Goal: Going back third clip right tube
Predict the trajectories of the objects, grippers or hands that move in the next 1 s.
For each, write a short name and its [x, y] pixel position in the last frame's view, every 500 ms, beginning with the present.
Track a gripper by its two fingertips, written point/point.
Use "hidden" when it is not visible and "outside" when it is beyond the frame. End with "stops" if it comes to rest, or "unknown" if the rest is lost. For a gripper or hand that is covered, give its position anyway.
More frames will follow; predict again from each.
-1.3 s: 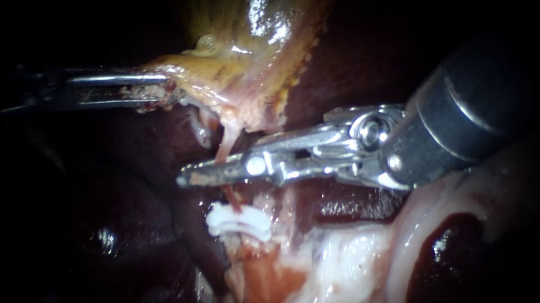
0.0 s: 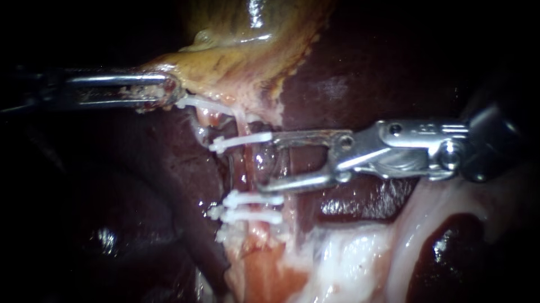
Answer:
white surgical clip: [241, 141] [244, 141] [262, 142]
yellow-green gallbladder: [247, 49] [249, 49] [260, 49]
left gripper: [182, 83]/[181, 101] [186, 83]/[183, 101] [213, 90]/[209, 108]
right gripper: [263, 137]/[258, 189] [324, 147]/[324, 205] [336, 136]/[335, 193]

